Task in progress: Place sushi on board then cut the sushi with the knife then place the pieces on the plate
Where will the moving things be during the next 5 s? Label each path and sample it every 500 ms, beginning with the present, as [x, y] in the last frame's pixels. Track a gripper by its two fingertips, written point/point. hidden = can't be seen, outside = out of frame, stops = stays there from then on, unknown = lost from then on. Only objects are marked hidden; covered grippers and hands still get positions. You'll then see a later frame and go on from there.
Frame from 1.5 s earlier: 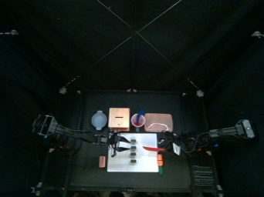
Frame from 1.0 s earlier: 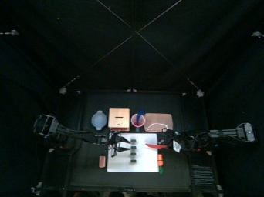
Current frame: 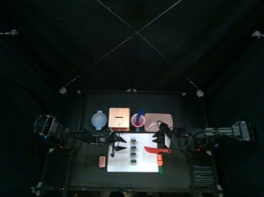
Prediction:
dark green sushi piece: [133, 141] [133, 141] [133, 141] [133, 141] [134, 141] [139, 134] [147, 126] [150, 123] stops
robot's left gripper: [126, 140]/[125, 149] [120, 139]/[120, 147] stops
robot's right gripper: [155, 143]/[156, 136] [142, 144]/[143, 136] [134, 145]/[135, 137] [134, 146]/[135, 137] [135, 144]/[136, 139] [142, 137]/[143, 132] [150, 126]/[151, 122] [151, 127]/[155, 120] [148, 137]/[150, 129] [140, 148]/[141, 140] [135, 152]/[136, 143]

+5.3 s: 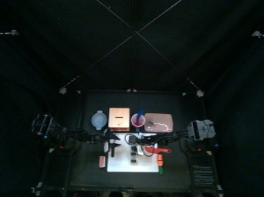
dark green sushi piece: [133, 148] [139, 143] [149, 134] [157, 125] [158, 125] hidden [158, 125] stops
dark green sushi piece: [133, 155] [133, 155] [133, 155] [133, 155] [133, 155] [133, 155] [133, 155] [133, 155] [136, 152] [148, 138] [161, 125]
robot's right gripper: [134, 152]/[135, 144] [136, 151]/[136, 146] [149, 137]/[150, 132] [159, 128]/[161, 123] [157, 128]/[161, 121] [147, 148]/[148, 139] [140, 156]/[140, 147] [135, 158]/[135, 149] [135, 157]/[135, 152] [147, 141]/[148, 136] [161, 126]/[164, 122]

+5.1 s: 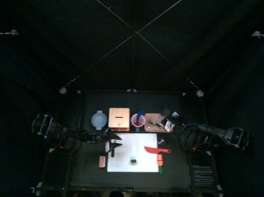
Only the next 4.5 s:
dark green sushi piece: [133, 161] [133, 161] [133, 161] [133, 161] [133, 161] [133, 161] [138, 148] [146, 133] [156, 120] [158, 118]
robot's right gripper: [163, 125]/[165, 121] [165, 127]/[169, 121] [156, 136]/[158, 129] [148, 152]/[148, 143] [140, 164]/[140, 154] [136, 167]/[135, 157] [136, 159]/[136, 154] [147, 137]/[148, 132] [157, 122]/[159, 118] [159, 121]/[163, 116]

